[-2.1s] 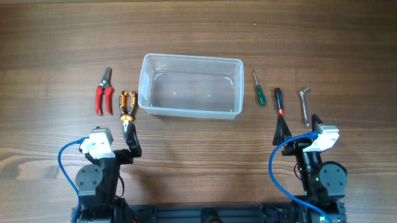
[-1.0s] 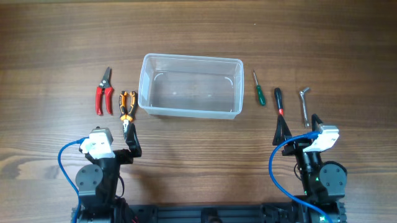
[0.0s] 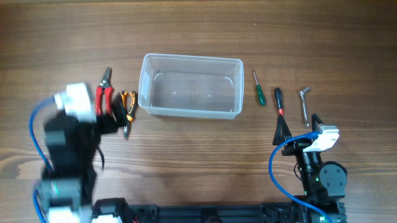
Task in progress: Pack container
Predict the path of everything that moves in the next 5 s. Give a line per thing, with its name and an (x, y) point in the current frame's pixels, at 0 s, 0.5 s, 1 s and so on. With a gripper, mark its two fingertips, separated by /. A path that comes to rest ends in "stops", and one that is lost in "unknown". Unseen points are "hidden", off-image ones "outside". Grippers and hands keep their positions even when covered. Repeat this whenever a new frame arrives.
orange and black pliers: (127, 112) (127, 112) (127, 112) (127, 112) (127, 112) (127, 112) (128, 112) (130, 92) (132, 54) (165, 41) (190, 68)
robot's left gripper: (82, 98)/(119, 94) (93, 83)/(125, 82) (108, 84)/(119, 84) (117, 98)/(126, 97) (120, 104)/(128, 103) (122, 105)/(129, 104) (124, 109)/(127, 109) (123, 108)/(124, 108) (91, 50)/(92, 50) (168, 28)/(168, 28) (190, 64)/(190, 64)

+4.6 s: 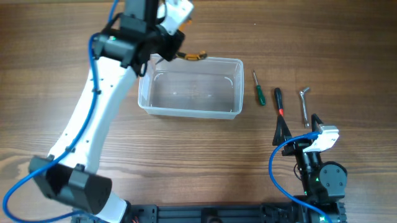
orange and black pliers: (180, 46) (192, 74) (197, 93) stops
robot's left gripper: (177, 32)/(178, 33) (192, 71)/(193, 71) (199, 86)/(200, 86) (196, 85)/(200, 89) (158, 30)/(163, 33) (98, 70)/(100, 70) (110, 94)/(117, 93) (105, 99)/(111, 98) (103, 94)/(110, 93) (108, 100)/(112, 99) (109, 99)/(110, 99)

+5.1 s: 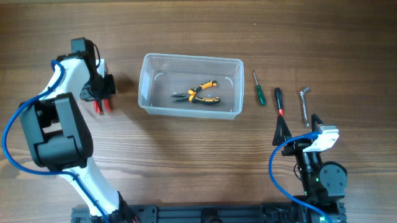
red-handled snips: (100, 90) (91, 45) (163, 61) (190, 82) (188, 92) stops
robot's left gripper: (106, 97)/(107, 97) (98, 49)/(99, 49) (178, 65)/(178, 65) (188, 91)/(188, 92) (183, 94)/(189, 104) (159, 29)/(174, 44) (52, 46)/(89, 38) (18, 61)/(53, 45) stops
robot's right gripper: (280, 116)/(311, 115) (280, 116)/(311, 115) (280, 116)/(311, 115) (280, 116)/(311, 115) (280, 116)/(311, 115) (280, 116)/(311, 115) (280, 116)/(311, 115) (285, 114)/(316, 114) (288, 79)/(324, 77) (268, 56)/(298, 52) (269, 67)/(298, 64)

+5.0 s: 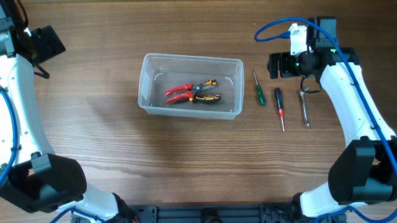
black and red screwdriver: (280, 107) (280, 107) (280, 107) (280, 107) (280, 107) (280, 107) (282, 101) (283, 35) hidden (199, 92) (202, 102)
robot's right gripper: (269, 67)/(298, 64) (279, 73)/(308, 71) (274, 61)/(303, 61) (278, 70)/(294, 70) (271, 102)/(287, 102) (275, 99)/(282, 99) (278, 98)/(281, 98) (269, 22)/(272, 20) (183, 58)/(185, 54) (188, 91)/(189, 88) (187, 94)/(190, 88)

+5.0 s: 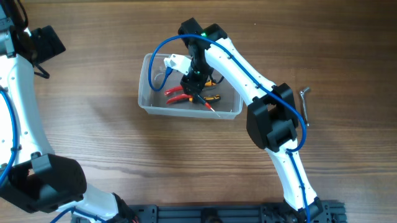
green screwdriver: hidden (259, 90) (259, 90) (259, 90) (259, 90) (259, 90) (261, 90) (265, 66) (250, 57) (222, 68) (194, 78)
robot's right gripper: (187, 94)/(190, 88) (246, 33)/(258, 26) (273, 68)/(282, 67) (261, 97)/(272, 97) (259, 93)/(271, 92) (259, 95)/(270, 93) (260, 99)/(267, 98) (262, 93)/(265, 93) (253, 43)/(256, 42) (203, 70)/(205, 66) (203, 87)/(205, 85)

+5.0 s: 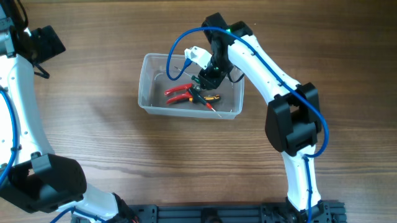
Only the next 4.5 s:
black and red screwdriver: (202, 102) (202, 108) (202, 116) stops
green screwdriver: (194, 78) (186, 98) (177, 105) stops
silver socket wrench: hidden (305, 107) (305, 107) hidden (305, 107) (305, 107) (305, 107) (305, 107) (306, 107) (293, 66)
robot's right gripper: (203, 87)/(205, 85) (197, 104)/(198, 101) (185, 118)/(199, 99) (204, 57)/(229, 40) (297, 62)/(318, 64) (298, 79)/(313, 80) (295, 105)/(308, 106) (300, 116)/(312, 118) (305, 117)/(305, 117) (289, 74)/(289, 74)

